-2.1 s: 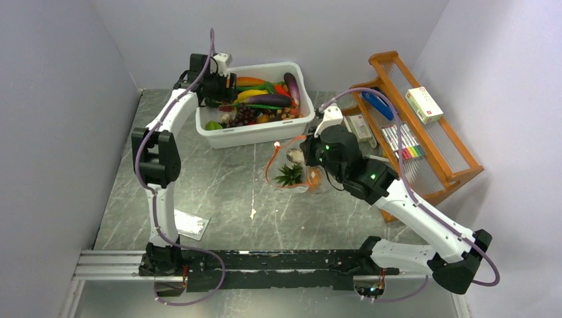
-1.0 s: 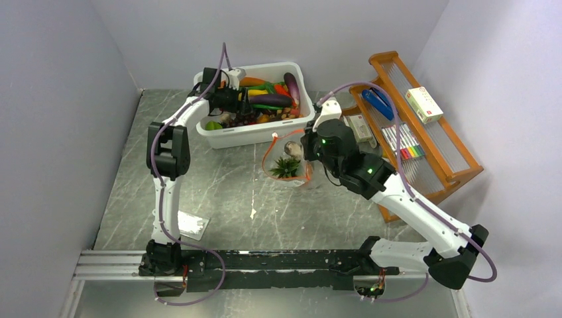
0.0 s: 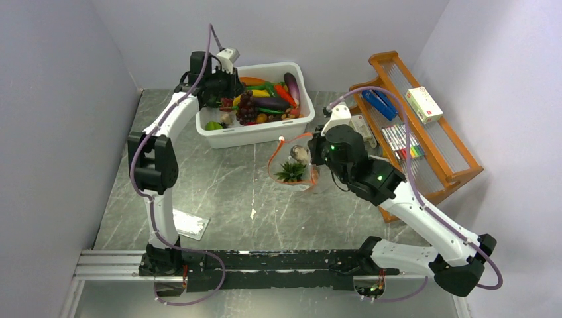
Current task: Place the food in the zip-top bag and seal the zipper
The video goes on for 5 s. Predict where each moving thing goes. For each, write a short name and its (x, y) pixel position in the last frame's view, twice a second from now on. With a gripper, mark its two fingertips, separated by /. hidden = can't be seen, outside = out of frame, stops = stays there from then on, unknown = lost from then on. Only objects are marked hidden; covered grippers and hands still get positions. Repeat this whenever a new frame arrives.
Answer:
dark purple grape bunch: (247, 108) (244, 96) (243, 94) (244, 100) (250, 110) (258, 125) (267, 142) (277, 161) (266, 167) (270, 179) (267, 191)
clear zip-top bag with orange zipper: (293, 163) (291, 164) (288, 162) (284, 158) (280, 155) (278, 155) (282, 154) (292, 154) (292, 152) (294, 155) (297, 155)
toy pineapple: (296, 172) (293, 173) (291, 172) (288, 168) (285, 164) (282, 164) (286, 161) (298, 156) stops
whitish garlic bulb: (299, 154) (296, 154) (292, 152) (288, 148) (284, 145) (280, 145) hidden hidden (281, 144) (287, 146) (294, 145)
robot's left gripper: (245, 90)/(247, 91) (241, 81)/(244, 82) (237, 68)/(240, 69) (237, 72)/(240, 73) (243, 93)/(244, 94) (255, 103)/(255, 104) (270, 122)/(270, 123) (279, 143)/(281, 145) (279, 137)/(286, 143) (256, 119)/(271, 128) (251, 176)/(267, 186)
robot's right gripper: (309, 142)/(310, 142) (306, 143)/(307, 143) (299, 142)/(301, 142) (295, 135)/(296, 135) (290, 132)/(291, 132) (284, 131)/(285, 131) (284, 131)/(285, 131) (285, 130)/(285, 130) (283, 130)/(284, 131) (289, 131)/(290, 131) (300, 131)/(301, 131)

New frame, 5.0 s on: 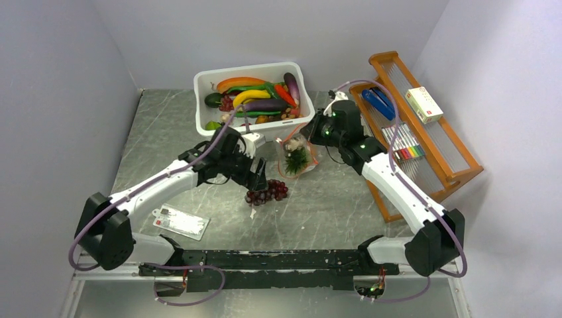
dark purple grape bunch: (267, 192) (267, 194) (263, 191) (270, 153) (287, 155) (283, 164) (281, 164) (280, 165) (279, 167) (281, 167) (284, 171)
clear zip-top bag with orange zipper: (298, 155) (302, 159) (303, 160) (299, 163) (280, 174) (279, 173) (277, 173) (277, 172) (281, 171) (281, 167) (283, 166)
toy pineapple: (299, 158) (303, 164) (304, 166) (302, 169) (274, 185) (276, 186) (275, 188) (276, 189) (277, 188) (274, 183) (275, 179)
robot's left gripper: (252, 177)/(268, 187) (260, 188)/(277, 200) (264, 188)/(269, 192) (267, 153)/(272, 157) (289, 153)/(292, 157) (283, 171)/(286, 174) (277, 168)/(282, 171) (275, 170)/(282, 176) (271, 172)/(278, 179) (269, 159)/(283, 173) (277, 159)/(282, 163)
robot's right gripper: (301, 131)/(302, 131) (309, 139)/(310, 139) (309, 140)/(310, 140) (299, 143)/(300, 143) (287, 149)/(287, 149) (290, 156)/(291, 157) (294, 152)/(295, 153) (293, 146)/(293, 146) stops

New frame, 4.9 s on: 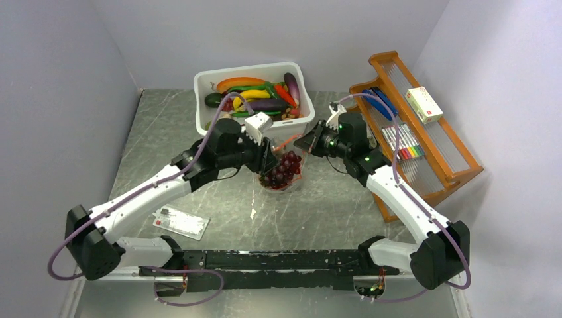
dark purple grape bunch: (282, 170) (291, 171) (300, 170) (298, 170) (296, 171) (289, 172) (293, 178) (293, 178) (291, 171) stops
clear zip-top bag with orange zipper: (281, 166) (289, 166) (298, 165) (297, 165) (295, 165) stops
toy pineapple: (275, 179) hidden hidden hidden hidden hidden hidden hidden hidden hidden (300, 167)
robot's left gripper: (273, 156)/(279, 161) (271, 157)/(282, 164) (261, 159)/(278, 166) (277, 174)/(290, 178) (280, 181)/(286, 182) (275, 176)/(277, 177) (263, 141)/(268, 142) (268, 172)/(287, 177) (275, 179)/(286, 181) (270, 189)/(278, 191) (271, 183)/(277, 184)

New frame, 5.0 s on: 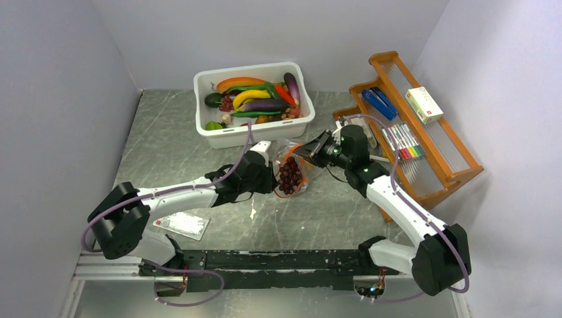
dark purple grape bunch: (290, 176) (286, 178) (282, 185) (289, 195) (303, 183) (308, 180) (310, 182) (317, 181) stops
clear zip-top bag with orange zipper: (292, 168) (284, 173) (274, 184) (282, 190) (298, 176) (306, 175) (310, 175) (314, 175) (313, 170) stops
toy pineapple: (299, 168) (273, 178) (243, 195) (260, 199) (285, 177) (298, 174) (303, 174) (306, 172) (306, 170) (306, 170) hidden
whitish garlic bulb: hidden hidden hidden hidden (284, 159) (293, 158) (298, 157) (302, 158) (301, 154) (303, 155) (307, 156)
robot's left gripper: (273, 182)/(277, 183) (275, 178)/(276, 179) (275, 157)/(276, 157) (268, 166)/(269, 166) (249, 149)/(263, 153) (219, 116)/(241, 118) (218, 94)/(232, 97) (207, 91)/(220, 94) (212, 84)/(225, 89) (213, 90)/(224, 99) (212, 90)/(223, 103)
robot's right gripper: (294, 149)/(295, 150) (291, 154)/(291, 155) (286, 168)/(286, 169) (287, 160)/(287, 161) (300, 145)/(301, 146) (304, 149)/(305, 149) (312, 147)/(313, 147) (317, 148)/(318, 148) (318, 144)/(319, 144) (321, 143)/(322, 144) (324, 144)/(324, 144)

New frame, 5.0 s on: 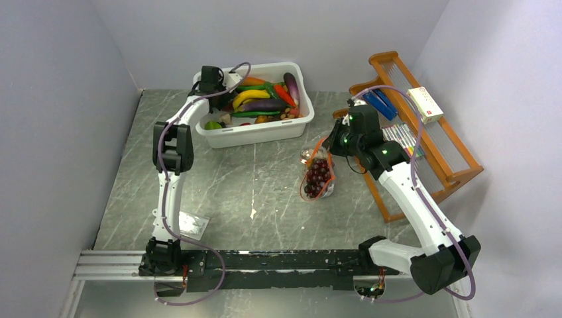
dark purple grape bunch: (317, 177) (317, 177) (317, 177) (319, 180) (310, 174) (303, 170) (303, 170) (303, 169) (301, 169) (299, 169) (284, 185)
clear zip-top bag with orange zipper: (318, 171) (318, 171) (318, 171) (319, 174) (309, 168) (302, 162) (303, 162) (303, 163) (302, 163) (301, 163) (288, 179)
dark green avocado: hidden hidden hidden hidden hidden (250, 117) (279, 142) (302, 161) (300, 163) (296, 161) (263, 195)
whitish garlic bulb: (307, 156) (307, 156) (307, 156) (308, 159) (299, 153) (292, 148) hidden hidden hidden hidden hidden
dark purple eggplant: (264, 105) (263, 105) (257, 109) (250, 112) stops
robot's left gripper: (212, 90)/(223, 103) (211, 96)/(218, 107) (208, 94)/(217, 104) (211, 89)/(221, 98) (228, 94)/(238, 101) (243, 118)/(247, 123) (276, 148)/(275, 155) (297, 161)/(299, 166) (299, 162)/(307, 166) (294, 159)/(304, 163) (275, 151)/(286, 157)
robot's right gripper: (324, 144)/(324, 144) (324, 143)/(325, 143) (324, 143)/(325, 143) (326, 145)/(327, 146) (316, 144)/(317, 144) (308, 135)/(308, 135) (308, 133)/(309, 133) (308, 133)/(309, 133) (308, 140)/(309, 140) (293, 144)/(294, 144) (289, 154)/(289, 154)

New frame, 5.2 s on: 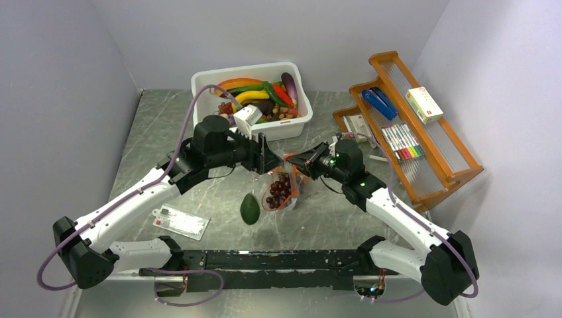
dark purple grape bunch: (278, 191) (287, 189) (292, 191) (293, 195) (297, 193) (295, 192) (290, 187) (283, 202) (274, 193) (270, 183) (272, 181)
clear zip-top bag with orange zipper: (283, 184) (289, 184) (292, 184) (295, 188) (297, 187) (296, 186) (291, 181) (278, 195) (272, 189) (270, 182) (271, 181)
dark green avocado: (250, 208) (211, 205) (196, 191) (187, 189) (191, 187) (192, 185) (209, 164) (217, 145) (230, 146) (249, 150) (264, 152)
robot's left gripper: (270, 154)/(283, 161) (241, 169)/(261, 174) (200, 174)/(226, 172) (185, 184)/(212, 177) (181, 197)/(204, 183) (186, 195)/(202, 185) (206, 167)/(218, 163) (218, 146)/(229, 145) (225, 155)/(235, 155) (253, 156)/(261, 159) (266, 156)/(274, 161)
robot's right gripper: (287, 158)/(288, 159) (291, 158)/(292, 159) (296, 159)/(296, 160) (301, 160)/(301, 160) (298, 160)/(299, 160) (298, 161)/(298, 161) (291, 160)/(292, 161) (273, 161)/(274, 161) (265, 168)/(266, 168) (267, 153)/(268, 153) (268, 153)/(268, 154)

